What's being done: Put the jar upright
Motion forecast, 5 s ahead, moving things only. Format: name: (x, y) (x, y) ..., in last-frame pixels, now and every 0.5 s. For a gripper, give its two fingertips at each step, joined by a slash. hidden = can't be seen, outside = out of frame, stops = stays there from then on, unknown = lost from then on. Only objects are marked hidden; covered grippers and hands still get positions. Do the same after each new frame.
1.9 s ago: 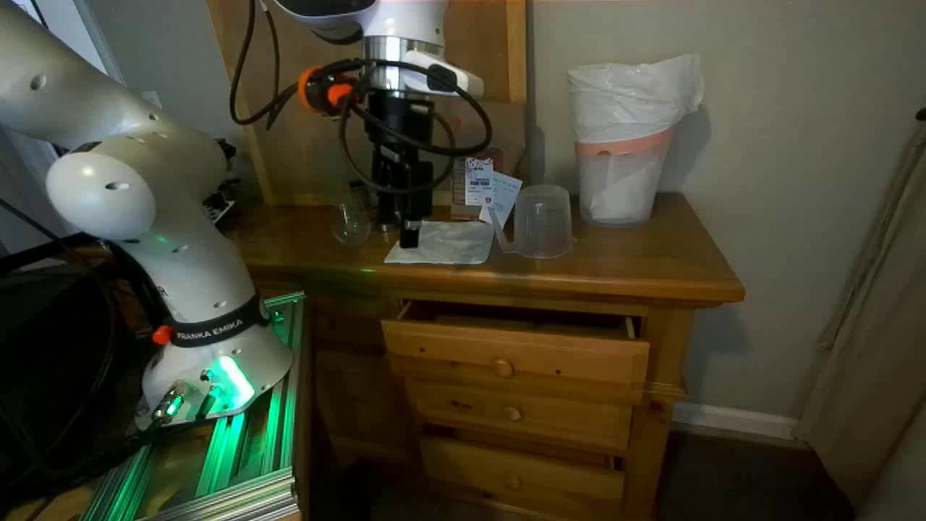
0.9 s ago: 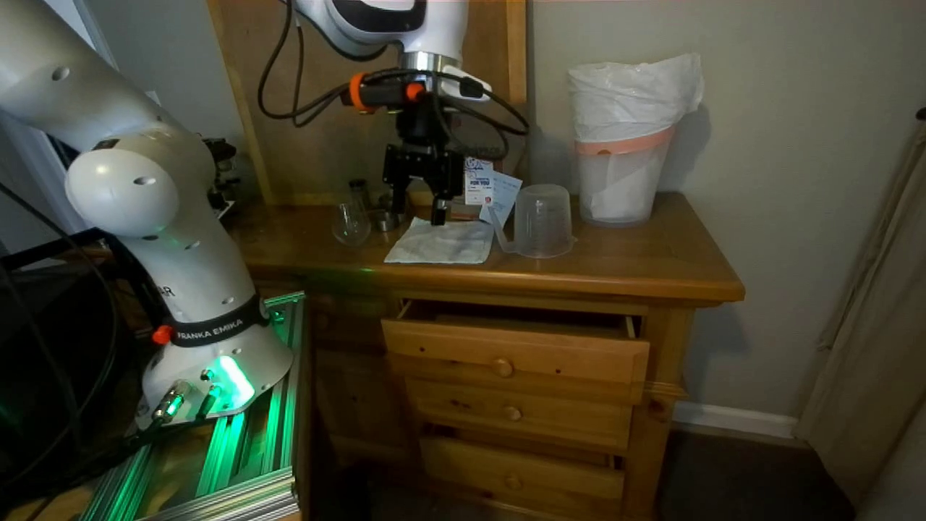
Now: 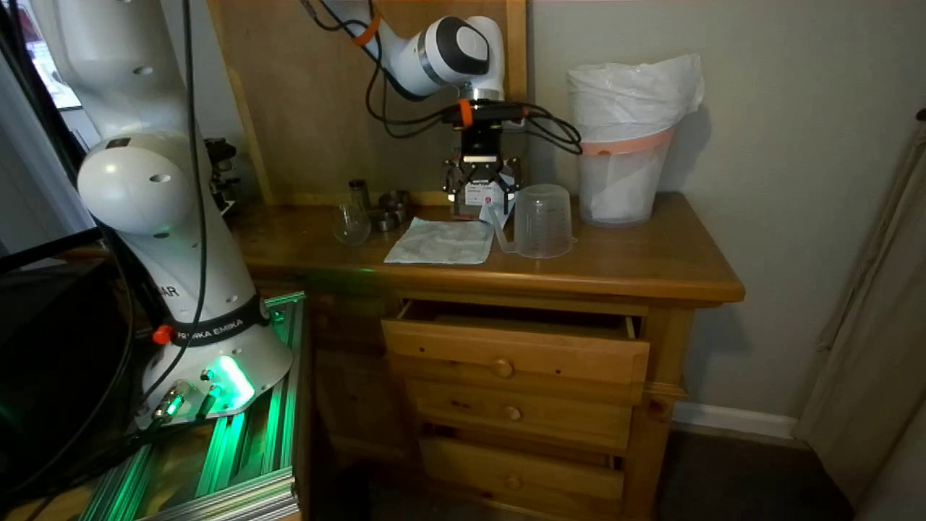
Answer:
clear plastic measuring jug: (540, 223) (540, 223) (540, 223) (540, 223) (541, 223) (538, 218) (534, 213) (531, 201) (530, 191) (525, 192) (522, 203)
gripper: (506, 213)/(461, 215) (505, 203)/(462, 208) (512, 209)/(471, 215) (510, 218)/(482, 223) (504, 221)/(498, 222) (506, 222)/(501, 223) (502, 218)/(498, 218) (496, 208)/(492, 208) (491, 202)/(487, 202) (476, 204)/(472, 203) (468, 227)/(464, 225)

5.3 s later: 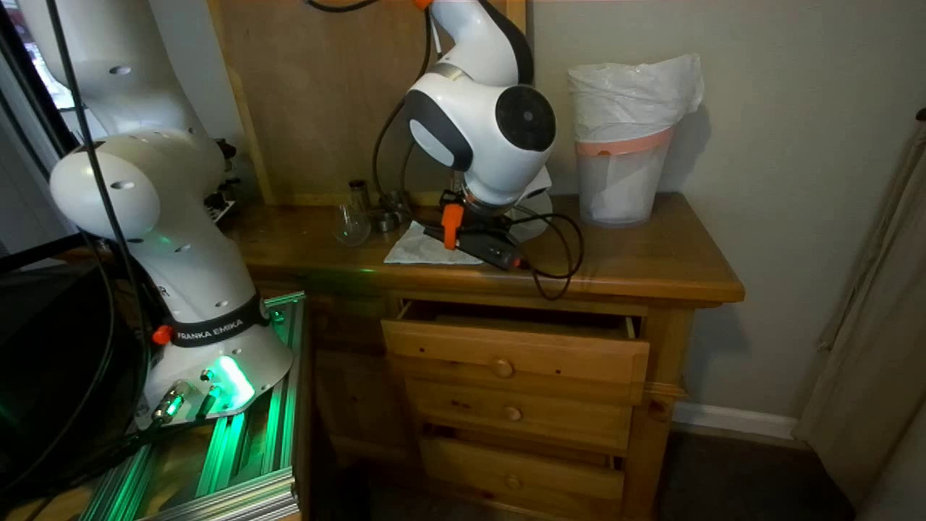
clear plastic measuring jug: (519, 210) (522, 227) (517, 228) (510, 229) (507, 229) (502, 229) (497, 232) (490, 236) (490, 230) (491, 221) (495, 209)
gripper: (468, 232)/(464, 230) (483, 236)/(460, 225) (502, 234)/(461, 214) (506, 219)/(467, 199) (504, 216)/(465, 198) (499, 206)/(461, 198) (509, 198)/(470, 202) (519, 206)/(480, 217) (519, 208)/(497, 215) (514, 197)/(512, 197) (523, 190)/(521, 190)

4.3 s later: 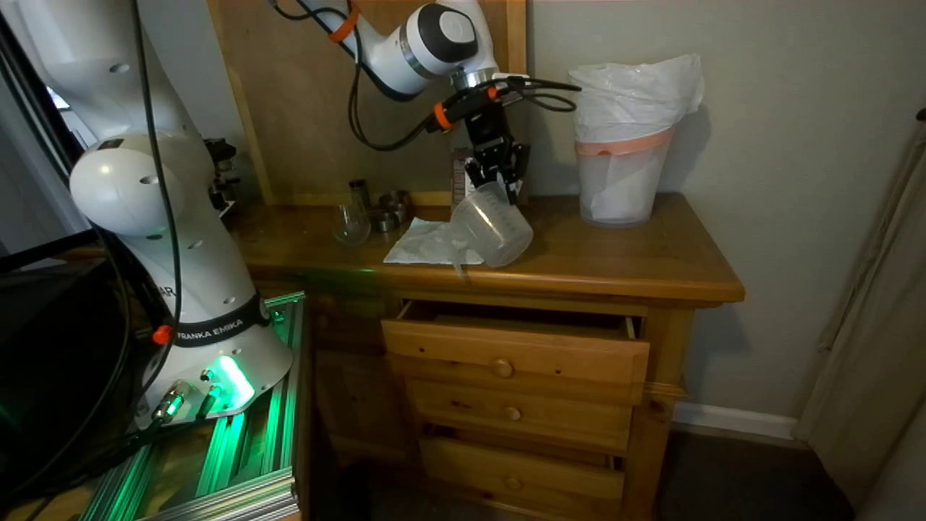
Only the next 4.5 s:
clear plastic measuring jug: (489, 227) (493, 215) (497, 205) (500, 213) (506, 215) (513, 219) stops
gripper: (516, 203)/(506, 206) (518, 190)/(516, 190) (528, 194)/(526, 194) (529, 209)/(527, 208) (535, 213)/(533, 212) (541, 214)/(536, 212) (553, 209)/(529, 199) (555, 173)/(516, 166) (518, 143)/(479, 138) (498, 127)/(459, 124)

